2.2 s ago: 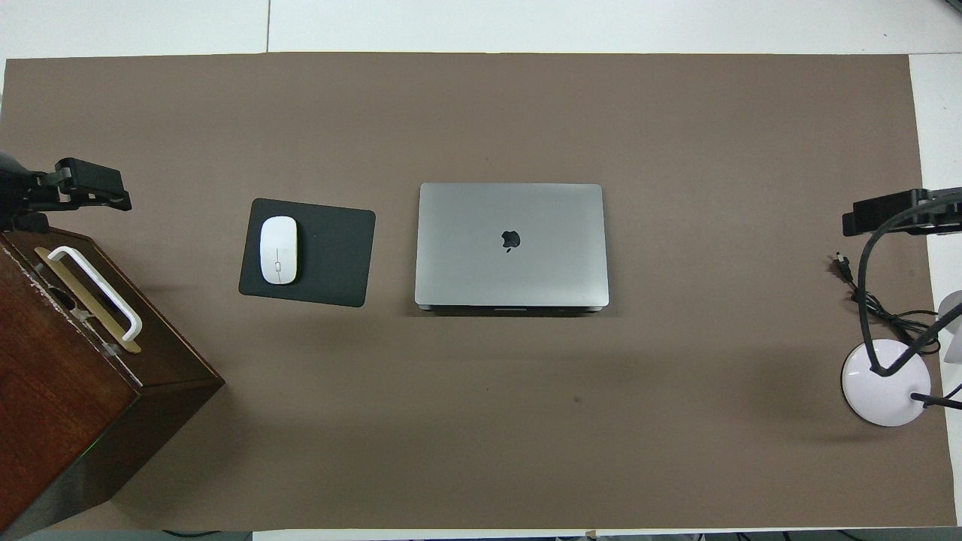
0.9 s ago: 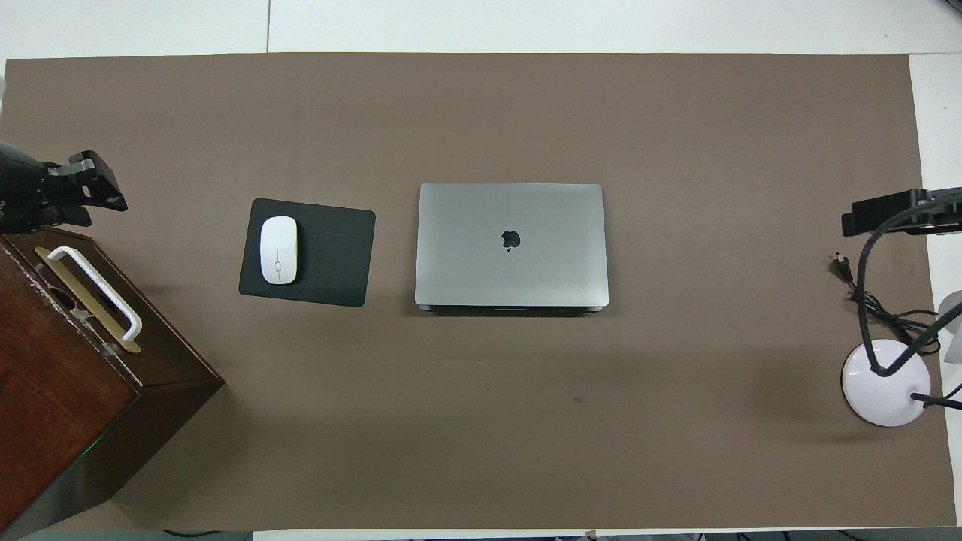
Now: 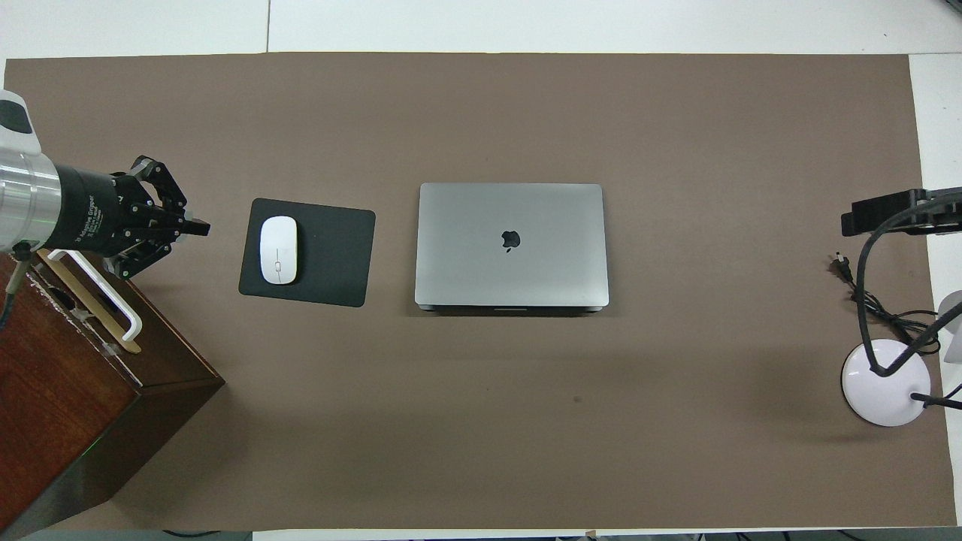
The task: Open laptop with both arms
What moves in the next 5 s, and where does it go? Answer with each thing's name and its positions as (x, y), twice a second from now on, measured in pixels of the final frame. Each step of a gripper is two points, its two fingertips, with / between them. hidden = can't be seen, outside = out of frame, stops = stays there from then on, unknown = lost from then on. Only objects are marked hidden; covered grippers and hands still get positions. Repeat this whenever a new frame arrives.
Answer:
robot's left gripper: (201, 225)/(201, 226) (212, 250)/(212, 251) (242, 264)/(242, 265) (262, 258)/(262, 258) (313, 274)/(313, 275) (345, 295)/(345, 295) (353, 305)/(353, 306) (383, 321)/(384, 322) (405, 325)/(405, 326) (410, 311)/(410, 311) (413, 302)/(413, 303)
robot's right gripper: (936, 223)/(849, 225) (930, 222)/(843, 224) (930, 221)/(844, 223) (932, 220)/(845, 222) (932, 220)/(845, 222) (946, 220)/(858, 221) outside/(882, 226) stops

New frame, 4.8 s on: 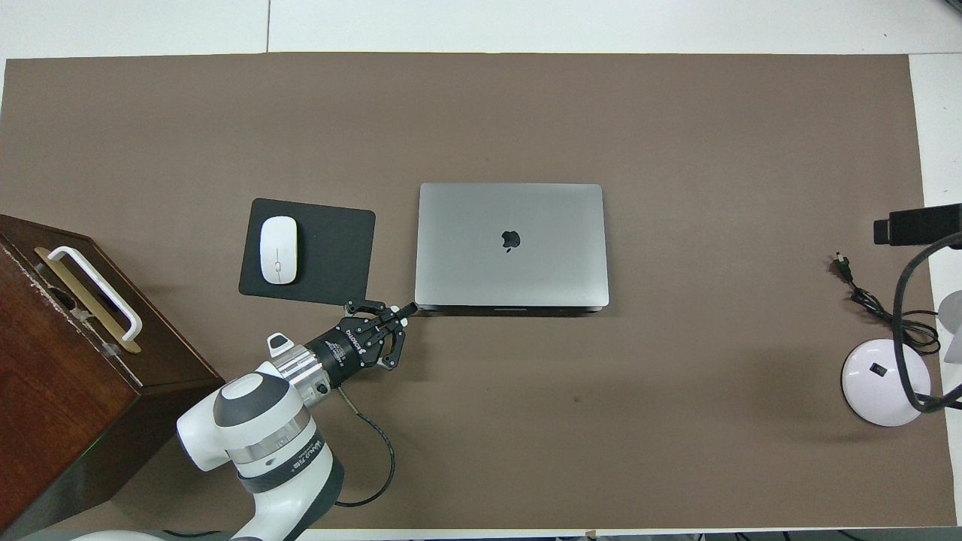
robot's left gripper: (412, 304)/(413, 304) (415, 296)/(415, 297) (416, 291)/(417, 291) (421, 287)/(421, 287) stops
robot's right gripper: outside/(883, 231) outside/(881, 232) outside/(880, 232) outside/(871, 233) (959, 231)/(864, 237) (867, 224)/(775, 247) (722, 220)/(648, 266) (639, 233)/(588, 298) (576, 255)/(547, 322) (539, 273)/(525, 336) (519, 272)/(515, 329)

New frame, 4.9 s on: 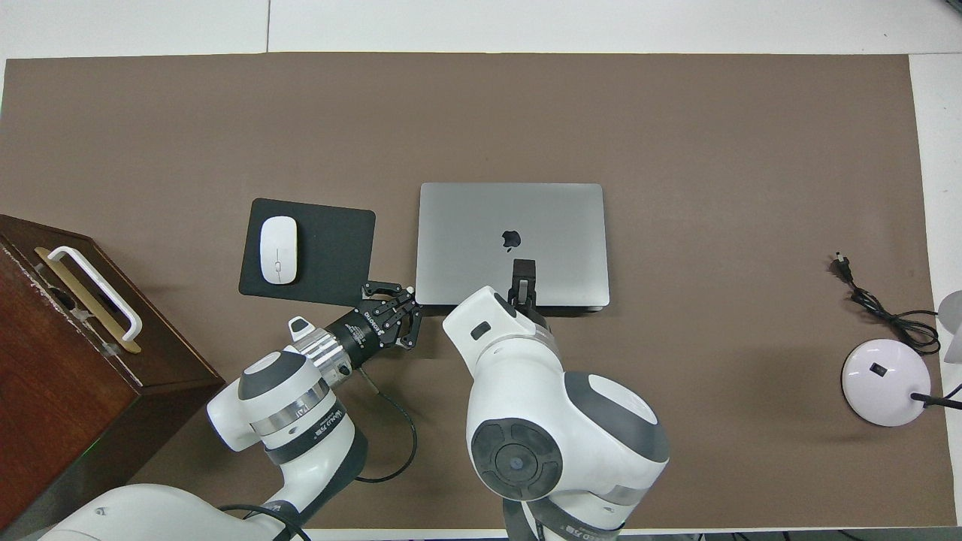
robot's right gripper: (521, 272)/(516, 330) (502, 279)/(505, 333) (496, 279)/(502, 330) (502, 267)/(510, 317) (505, 256)/(513, 306) (498, 244)/(508, 294) (502, 223)/(510, 275) (508, 204)/(514, 257) (513, 198)/(518, 252) (512, 185)/(516, 241) (512, 166)/(515, 224)

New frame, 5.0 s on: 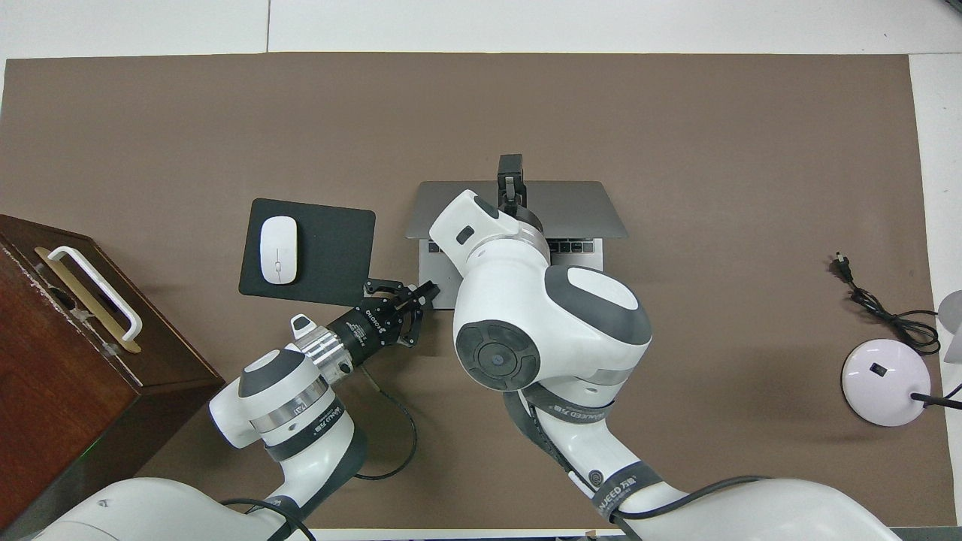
silver laptop: (514, 245) (514, 245) (514, 244) (514, 235) stops
robot's left gripper: (429, 282)/(429, 282) (429, 282)/(429, 282) (429, 282)/(429, 282) (429, 282)/(429, 282) (429, 276)/(429, 276) (429, 272)/(430, 272) (427, 268)/(428, 268) (420, 252)/(421, 252) (404, 229)/(404, 229) (356, 181)/(356, 181) (273, 137)/(273, 138)
robot's right gripper: (512, 166)/(515, 224) (517, 144)/(520, 204) (522, 124)/(523, 186) (525, 108)/(528, 170) (542, 73)/(542, 139) (548, 96)/(541, 162) (547, 117)/(530, 191) (613, 134)/(565, 217) (763, 144)/(672, 209) (891, 188)/(789, 216) (958, 234)/(857, 240)

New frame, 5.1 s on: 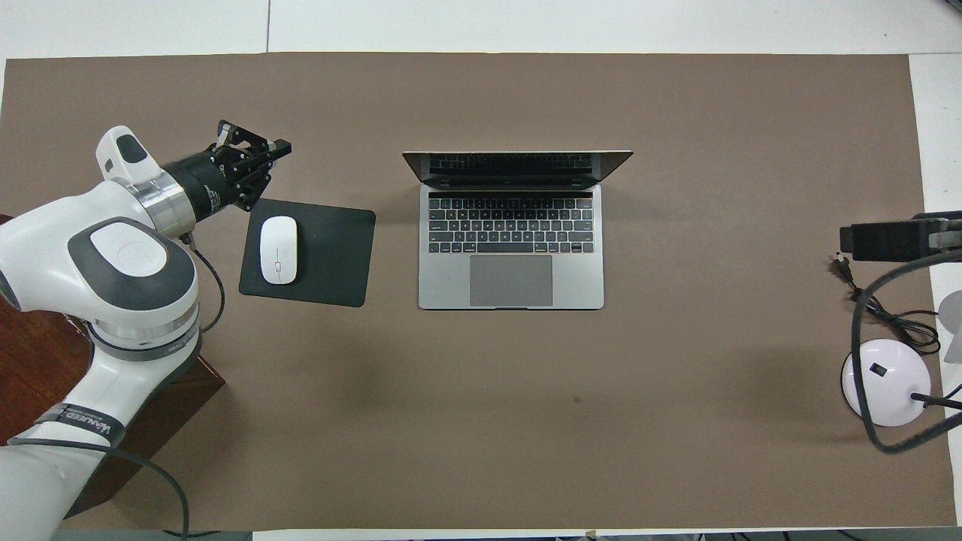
robot's left gripper: (253, 127)/(253, 127) (196, 114)/(196, 114) (133, 165)/(132, 165) (92, 241)/(68, 251) (101, 247)/(29, 277) (91, 230)/(15, 258) (105, 225)/(28, 250) (96, 216)/(17, 237) (86, 209)/(4, 230) (105, 204)/(21, 221) (98, 205)/(14, 220)
robot's right gripper: outside/(871, 245) outside/(882, 260) (939, 245)/(850, 242) (913, 237)/(827, 235) (906, 238)/(821, 236) (897, 236)/(815, 233) (906, 232)/(823, 232) (921, 222)/(837, 223) (928, 216)/(843, 218) (920, 208)/(837, 210) (934, 200)/(847, 202)

